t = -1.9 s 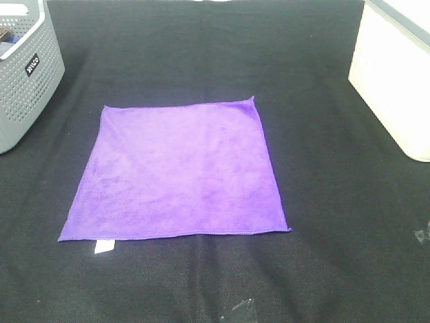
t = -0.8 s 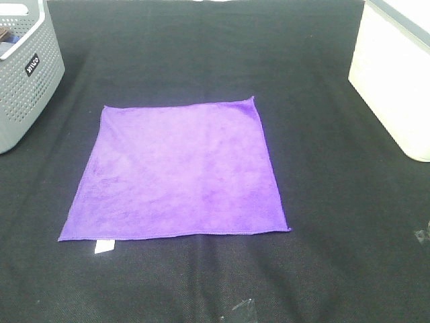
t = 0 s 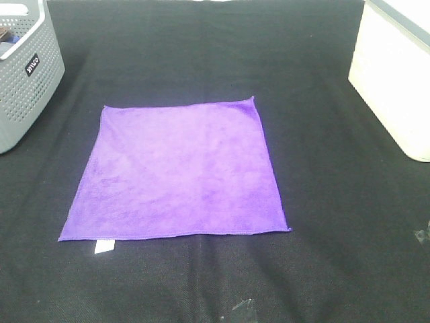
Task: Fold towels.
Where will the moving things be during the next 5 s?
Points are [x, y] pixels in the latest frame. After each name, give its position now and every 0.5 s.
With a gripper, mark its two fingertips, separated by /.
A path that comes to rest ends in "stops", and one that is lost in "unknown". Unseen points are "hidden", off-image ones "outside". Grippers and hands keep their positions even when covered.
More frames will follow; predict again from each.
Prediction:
left gripper: outside outside outside outside outside [17, 184]/[0, 201] [47, 176]/[0, 192] [70, 196]/[14, 212] [76, 218]/[23, 236] [77, 218]/[23, 236] [125, 214]/[78, 227]
right gripper: outside outside outside outside outside [341, 164]/[393, 176] [303, 150]/[347, 177] [290, 168]/[328, 192] [283, 188]/[318, 211] [281, 187]/[313, 212] [258, 206]/[283, 217]

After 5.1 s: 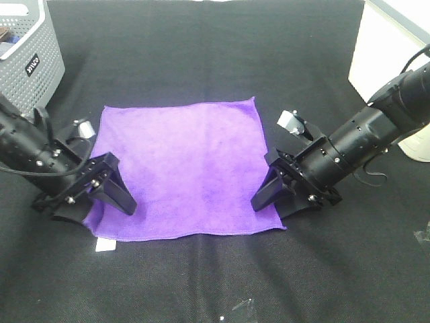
purple towel: [183, 172] [186, 171] [187, 177] [186, 166] [182, 151] [181, 146] stops
left gripper: [132, 213]/[86, 225] [122, 226]/[108, 230] [103, 237]/[97, 239] [97, 206]/[91, 208] [116, 147]/[111, 149] [128, 128]/[123, 129] [130, 122]/[125, 124] [133, 118]/[121, 121] [111, 125]/[69, 125] [112, 135]/[70, 141] [117, 141]/[79, 151]
right gripper: [255, 209]/[279, 217] [265, 216]/[275, 217] [279, 224]/[286, 225] [279, 185]/[286, 186] [263, 127]/[269, 127] [258, 122]/[262, 122] [257, 117]/[261, 118] [255, 115]/[265, 117] [264, 113]/[296, 115] [273, 117]/[311, 118] [279, 119]/[318, 120]

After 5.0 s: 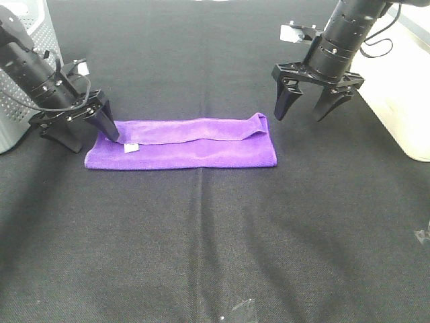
purple towel: [183, 144] [184, 144] [183, 144] [175, 143] [167, 142] [178, 143] [194, 145] [197, 144] stops
left gripper: [117, 141]/[79, 151] [133, 141]/[100, 148] [142, 143]/[119, 143] [134, 138]/[119, 139] [126, 133]/[118, 134] [158, 134]/[153, 135] [202, 138]/[202, 137] [236, 133]/[240, 130] [229, 101]/[202, 98] [127, 37]/[101, 30] outside
right gripper: [279, 119]/[318, 120] [279, 119]/[318, 120] [279, 115]/[318, 116] [280, 105]/[319, 106] [281, 96]/[320, 96] [284, 78]/[324, 79] [288, 57]/[329, 59] [294, 34]/[337, 35] [300, 15]/[345, 17] outside outside

